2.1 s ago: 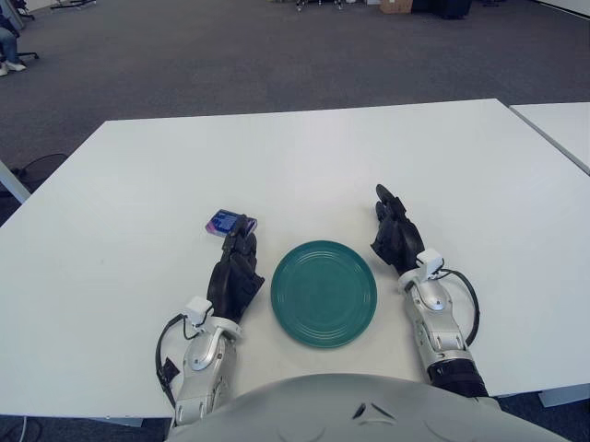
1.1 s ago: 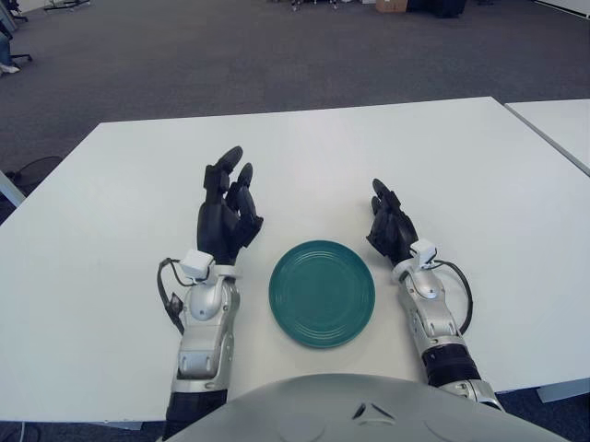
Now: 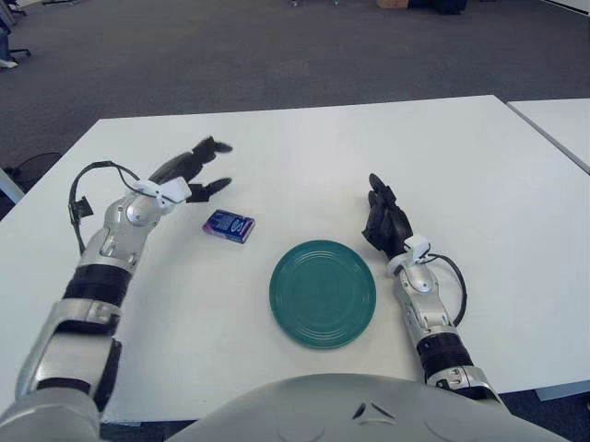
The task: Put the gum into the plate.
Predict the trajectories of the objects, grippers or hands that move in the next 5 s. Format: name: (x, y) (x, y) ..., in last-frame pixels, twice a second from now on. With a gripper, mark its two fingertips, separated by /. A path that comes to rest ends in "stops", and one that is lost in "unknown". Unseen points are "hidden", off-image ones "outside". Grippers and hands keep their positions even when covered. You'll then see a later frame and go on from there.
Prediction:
blue gum pack: (229, 226) (230, 226) (231, 226) (231, 226) (232, 225) (236, 222) (240, 218) (242, 217) (242, 217) (254, 215) (254, 221)
left gripper: (231, 180)/(232, 149) (213, 207)/(218, 174) (202, 230)/(209, 195) (214, 235)/(222, 203) (220, 234)/(230, 202) (225, 232)/(235, 199) (230, 230)/(240, 195) (231, 231)/(244, 193) (231, 230)/(246, 194) (244, 222)/(258, 201) (242, 225)/(261, 205)

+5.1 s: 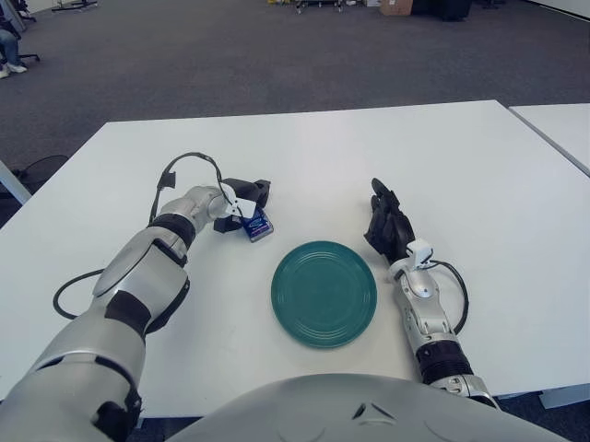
blue gum pack: (254, 222) (259, 214) (267, 201) (269, 184) (274, 177) (289, 205) (304, 233) (302, 226) stops
left gripper: (242, 226)/(262, 206) (246, 219)/(267, 197) (254, 207)/(275, 181) (255, 191)/(275, 162) (259, 182)/(279, 154) (278, 201)/(297, 188) (297, 221)/(315, 221) (307, 238)/(324, 242) (312, 244)/(328, 250) (310, 240)/(327, 244) (309, 236)/(327, 238)

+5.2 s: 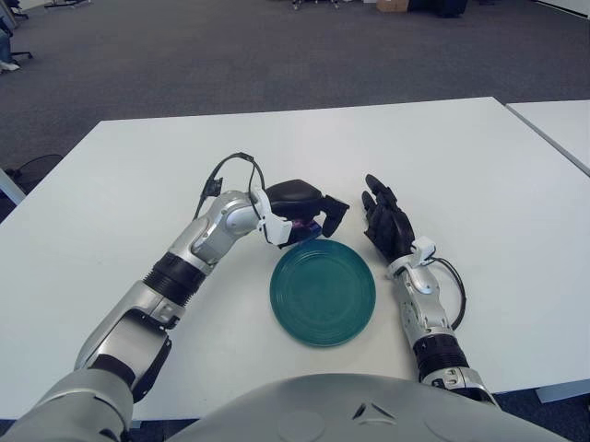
left gripper: (308, 235)/(326, 236) (306, 227)/(339, 196) (281, 201)/(316, 149) (269, 220)/(307, 175) (266, 226)/(307, 185) (270, 236)/(310, 200) (276, 239)/(309, 208) (282, 243)/(310, 215) (285, 245)/(314, 215) (286, 247)/(319, 216) (287, 247)/(321, 215)

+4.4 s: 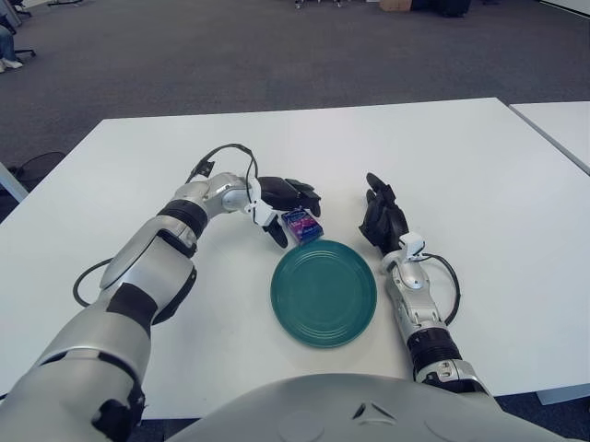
blue gum pack: (302, 226) (302, 226) (302, 226) (302, 226) (302, 226) (301, 225) (299, 226) (296, 228) (285, 204) (289, 179) (300, 188)
left gripper: (286, 247)/(318, 216) (286, 247)/(321, 215) (286, 248)/(321, 217) (287, 251)/(320, 222) (294, 248)/(318, 225) (295, 243)/(317, 225) (292, 243)/(315, 226) (288, 244)/(311, 227) (279, 220)/(301, 201) (280, 196)/(305, 175) (288, 204)/(317, 185)

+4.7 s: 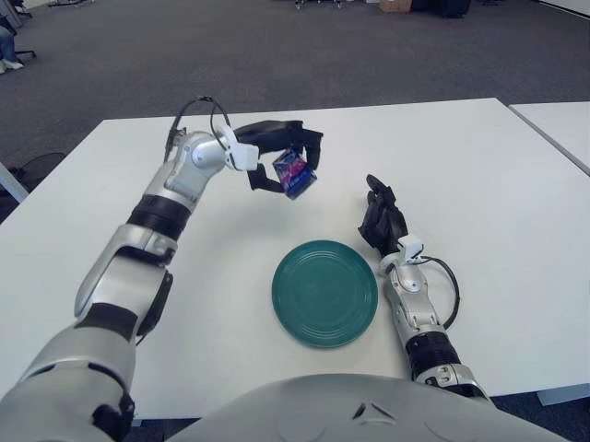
blue gum pack: (295, 173) (303, 197) (310, 222) (318, 246) (324, 244) (328, 245) (336, 243) (337, 257) (337, 275) stops
left gripper: (285, 191)/(312, 169) (291, 213)/(320, 195) (297, 235)/(329, 220) (302, 258)/(337, 246) (311, 258)/(342, 242) (315, 260)/(346, 243) (325, 260)/(355, 237) (322, 270)/(364, 245) (316, 283)/(371, 256) (303, 286)/(371, 256) (294, 286)/(368, 253)
right gripper: (375, 202)/(369, 175) (373, 203)/(365, 176) (370, 205)/(362, 176) (368, 207)/(359, 177) (366, 209)/(355, 180) (366, 208)/(355, 181) (366, 207)/(353, 182) (365, 200)/(353, 178) (364, 191)/(354, 172) (364, 189)/(355, 170) (364, 187)/(358, 168)

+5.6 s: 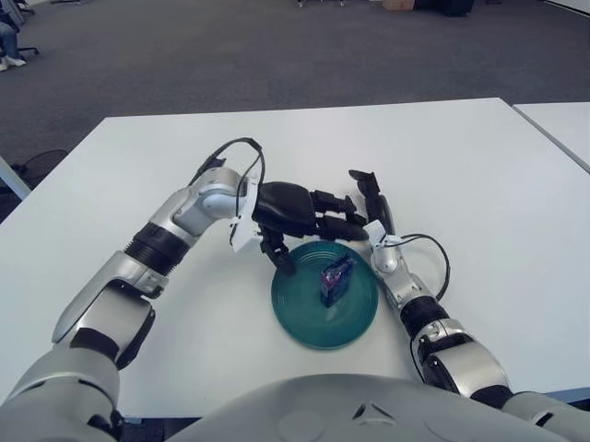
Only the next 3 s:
left gripper: (293, 274)/(368, 237) (314, 193)/(348, 105) (257, 189)/(249, 153) (248, 210)/(240, 176) (239, 231)/(230, 200) (238, 240)/(238, 210) (245, 240)/(253, 210)
right gripper: (348, 196)/(349, 172) (365, 198)/(356, 173) (371, 201)/(362, 174) (373, 205)/(367, 177) (376, 210)/(372, 179) (373, 211)/(368, 179) (371, 211)/(365, 177)

